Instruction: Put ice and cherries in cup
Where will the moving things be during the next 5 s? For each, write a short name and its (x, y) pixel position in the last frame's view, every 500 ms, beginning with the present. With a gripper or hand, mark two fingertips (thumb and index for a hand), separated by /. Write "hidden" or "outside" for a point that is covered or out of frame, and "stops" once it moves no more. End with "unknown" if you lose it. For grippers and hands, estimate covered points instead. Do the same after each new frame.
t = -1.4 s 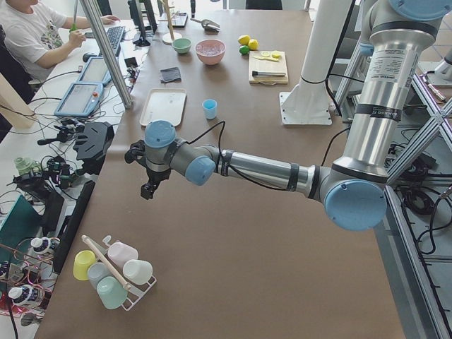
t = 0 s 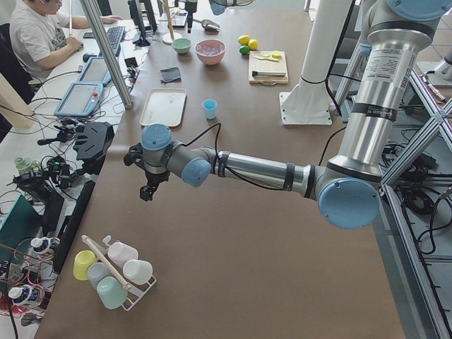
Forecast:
hand on the right: (114, 23)/(119, 20) (111, 23)/(117, 20) (109, 23)/(114, 21) (107, 23)/(112, 21) (107, 24)/(111, 22) (106, 25)/(110, 23) outside outside outside (110, 23)/(116, 22) (113, 25)/(120, 23)
robot's right gripper: (185, 30)/(185, 24) (197, 42)/(195, 35) (204, 49)/(201, 41) (208, 52)/(205, 44) (211, 52)/(207, 44) (212, 52)/(208, 44) (212, 53)/(208, 46) (211, 54)/(208, 48) (210, 53)/(209, 49) (209, 51)/(209, 49) (209, 50)/(208, 48)

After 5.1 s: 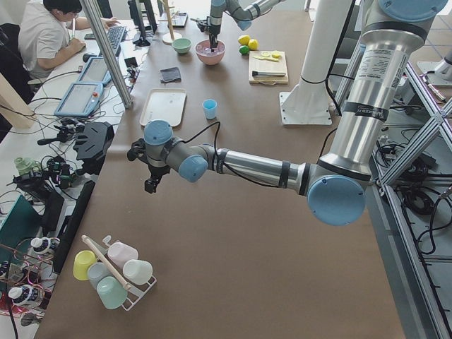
clear ice cube: (213, 50) (208, 53) (204, 57) (203, 66) (206, 81) (209, 96) hidden hidden hidden hidden hidden
robot's left gripper: (154, 191)/(167, 174) (154, 191)/(167, 174) (154, 190)/(167, 173) (154, 191)/(166, 174) (156, 190)/(169, 173) (157, 189)/(169, 173) (157, 188)/(169, 172) stops
robot's right gripper: (209, 49)/(208, 48) (206, 43)/(205, 41) (200, 43)/(200, 41) (198, 71)/(198, 69) (203, 91)/(203, 88) (208, 98)/(207, 96) (205, 103)/(204, 101) (202, 98)/(200, 91) (196, 54)/(192, 45) (201, 37)/(193, 28) (206, 42)/(199, 34)

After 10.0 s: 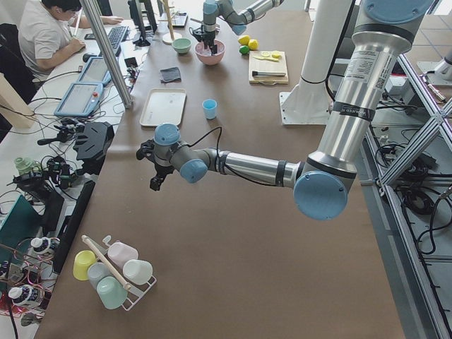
clear ice cube: (211, 53) (211, 53) (211, 53) (212, 53) (212, 53) (211, 52) (208, 49) (206, 53) (207, 76) (208, 92) (209, 97)
robot's right gripper: (209, 55)/(202, 47) (210, 55)/(203, 47) (210, 54)/(203, 47) (211, 54)/(204, 46) (210, 54)/(205, 49) (209, 53)/(205, 49) (207, 48)/(203, 44) (202, 50)/(199, 45) (203, 76)/(201, 71) (206, 94)/(204, 88) (205, 101)/(204, 95)

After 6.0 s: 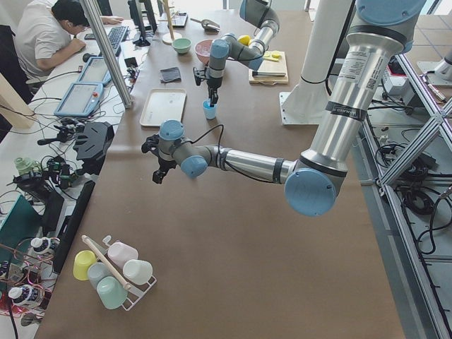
dark red cherries: hidden (190, 169) (190, 169) (190, 169) (190, 169) (190, 169) (190, 169) (190, 169) (190, 164) (192, 154) (196, 138)
robot's left gripper: (160, 183)/(172, 169) (158, 177)/(170, 163) (169, 164)/(181, 151) (179, 167)/(189, 154) (182, 172)/(193, 159) (183, 172)/(193, 160) (185, 171)/(195, 158) (185, 172)/(193, 161) (187, 169)/(190, 164) (187, 159)/(190, 155) (194, 119)/(197, 116)
robot's right gripper: (209, 106)/(207, 100) (206, 104)/(203, 94) (192, 83)/(190, 73) (184, 39)/(179, 32) (192, 15)/(186, 9) (213, 9)/(207, 3) (221, 11)/(215, 6) stops

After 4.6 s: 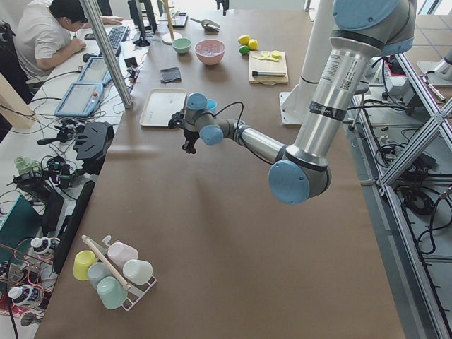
dark red cherries: (192, 151) (197, 133) (202, 114) (207, 100) (208, 102) hidden hidden hidden hidden hidden hidden
hand on the right: (116, 23)/(123, 19) (115, 22)/(123, 19) (115, 22)/(122, 18) (114, 22)/(122, 17) (112, 20)/(119, 14) (108, 24)/(113, 21) (110, 23)/(117, 18) (113, 21)/(121, 15) (115, 19)/(124, 13) (117, 21)/(126, 16) (118, 23)/(127, 20)
robot's left gripper: (188, 151)/(190, 148) (197, 111)/(199, 108) (199, 101)/(201, 98) (202, 102)/(204, 99) (204, 104)/(205, 101) (203, 105)/(206, 100) (196, 109)/(202, 99) (179, 130)/(184, 120) (159, 176)/(168, 159) (168, 210)/(178, 189) (173, 222)/(183, 200)

